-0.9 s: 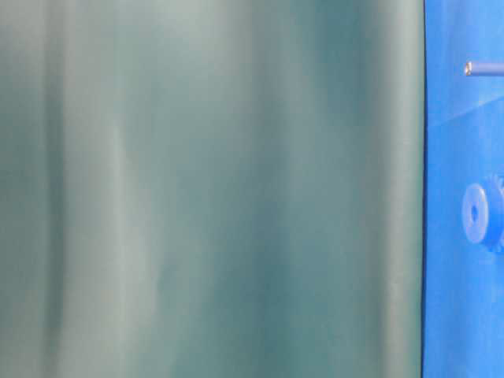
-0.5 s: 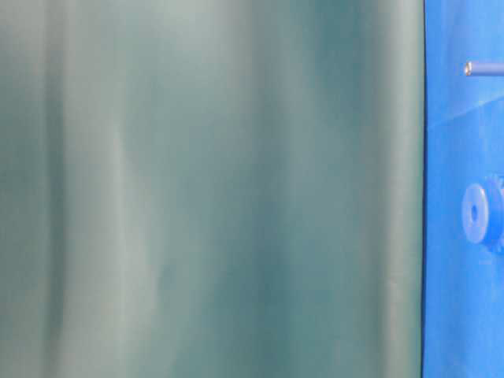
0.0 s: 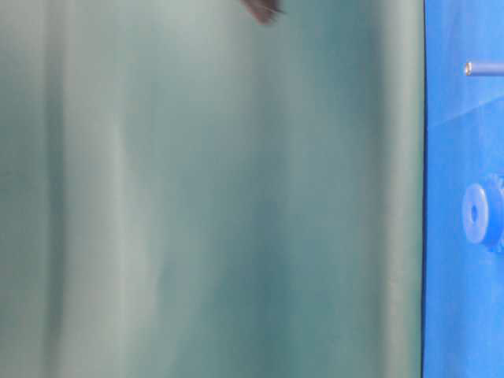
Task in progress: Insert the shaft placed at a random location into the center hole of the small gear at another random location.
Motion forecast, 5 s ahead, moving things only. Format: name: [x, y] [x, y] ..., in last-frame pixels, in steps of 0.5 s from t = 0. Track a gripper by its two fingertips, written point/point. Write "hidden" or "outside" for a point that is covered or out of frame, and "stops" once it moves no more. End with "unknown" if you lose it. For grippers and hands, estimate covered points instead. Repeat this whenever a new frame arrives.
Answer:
metal shaft: [497, 69] [497, 69] [497, 69] [495, 69] [444, 69] [425, 95] [420, 191] [420, 216] [441, 216] [466, 215] [491, 214]
black robot gripper: [272, 17]/[265, 19] [410, 53]/[386, 53] [492, 81]/[459, 76] [476, 79]/[468, 80] [422, 80]/[415, 79] [403, 106]/[398, 105] [399, 203]/[394, 201] [400, 230]/[394, 227] [421, 229]/[415, 226] [446, 228]/[440, 226] [471, 228]/[465, 225]

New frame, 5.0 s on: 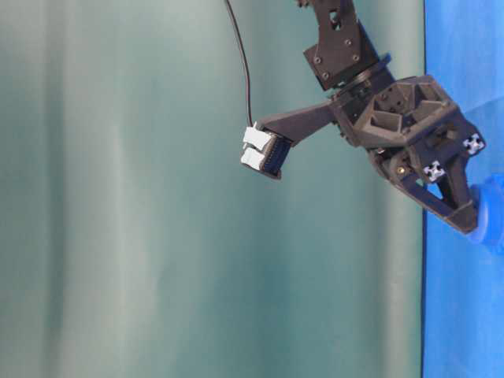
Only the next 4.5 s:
black robot gripper: [471, 228]/[465, 225] [484, 234]/[457, 220] [470, 231]/[435, 212] [419, 213]/[393, 199] [368, 196]/[352, 187] [332, 168]/[322, 164] [319, 125]/[308, 126] [308, 89]/[298, 94] stops

